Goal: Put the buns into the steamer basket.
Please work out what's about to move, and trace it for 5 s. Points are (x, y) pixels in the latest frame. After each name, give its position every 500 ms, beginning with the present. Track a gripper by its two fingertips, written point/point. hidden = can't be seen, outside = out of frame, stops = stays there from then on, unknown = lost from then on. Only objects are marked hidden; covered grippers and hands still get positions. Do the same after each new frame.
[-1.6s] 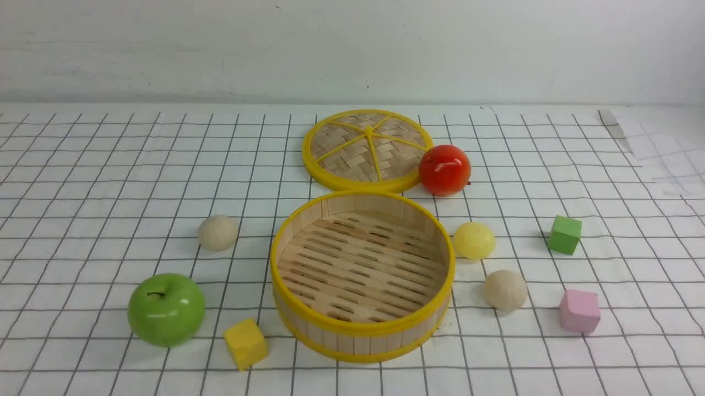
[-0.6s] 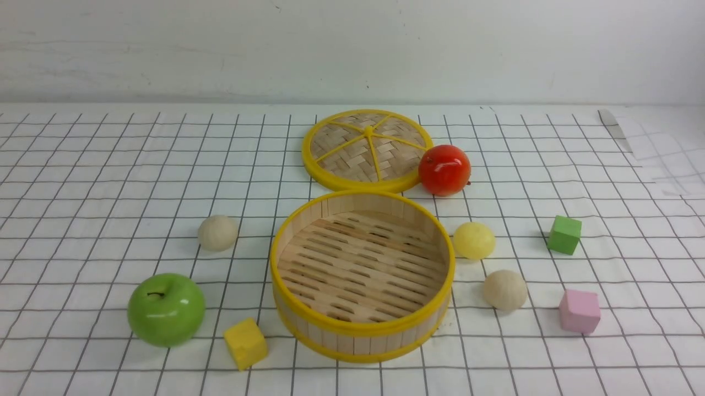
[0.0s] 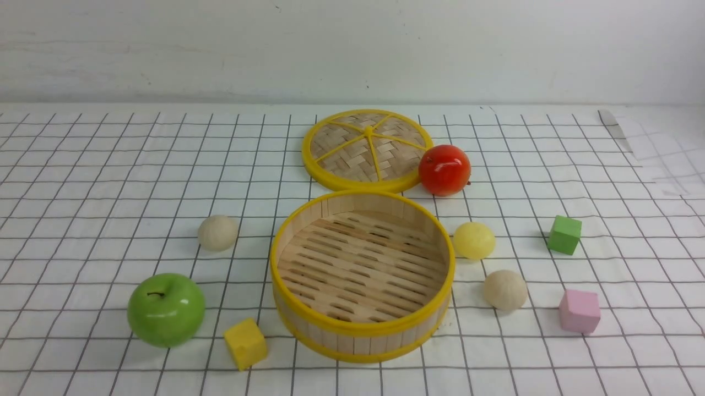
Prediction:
white bun: (218, 233) (218, 233) (218, 233) (218, 233) (218, 233) (218, 235) (241, 208) (285, 223) (317, 257) stops
robot's left gripper: outside outside (94, 254)/(117, 241) (176, 176)/(196, 171) (206, 198)/(224, 200) (217, 211)/(234, 212) (225, 200)/(225, 200) (337, 187)/(337, 187) (318, 227)/(324, 227) (260, 185)/(319, 175) (55, 175)/(89, 165)

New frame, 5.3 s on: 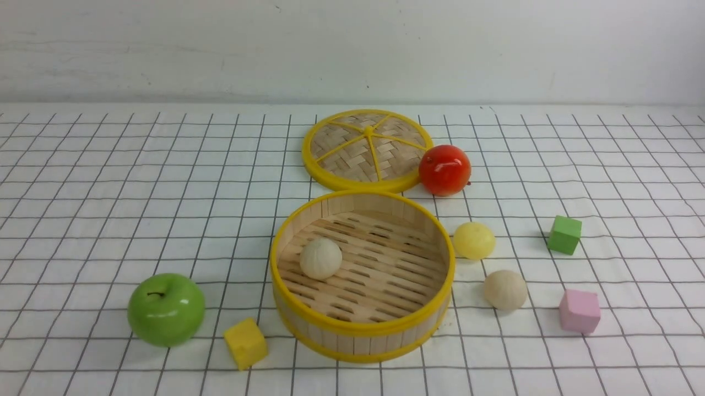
robot's right gripper: outside outside outside outside outside outside outside outside outside (658, 316)/(686, 319) (529, 256)/(552, 256)

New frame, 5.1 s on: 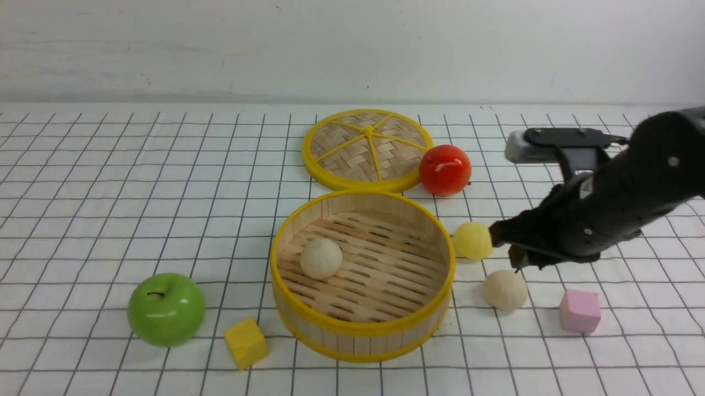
white bun: (506, 289) (506, 289) (506, 289) (472, 253) (418, 255) (377, 290) stops
yellow bun: (474, 241) (474, 241) (474, 241) (474, 241) (474, 241) (474, 241) (474, 241) (474, 241) (475, 242) (486, 238) (424, 219)
robot's right gripper: (514, 259)/(537, 257) (494, 278)/(520, 274) (497, 284)/(509, 282) (504, 227)/(506, 227) (377, 264)/(380, 264) (362, 276)/(393, 268) (459, 194)/(491, 190) (466, 228)/(494, 225) (468, 235)/(487, 232) (483, 226)/(484, 226) (424, 208)/(426, 208)

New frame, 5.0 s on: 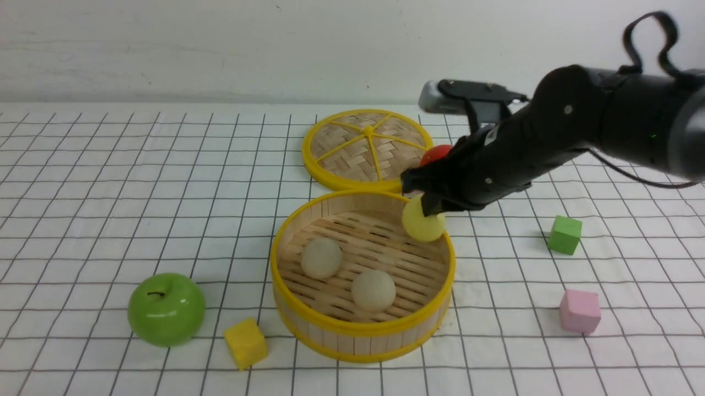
yellow bun: (424, 219) (422, 232) (420, 245) stops
robot's right gripper: (424, 208)/(426, 208) (405, 238)/(435, 235) (541, 117)/(586, 108) outside outside outside outside stops

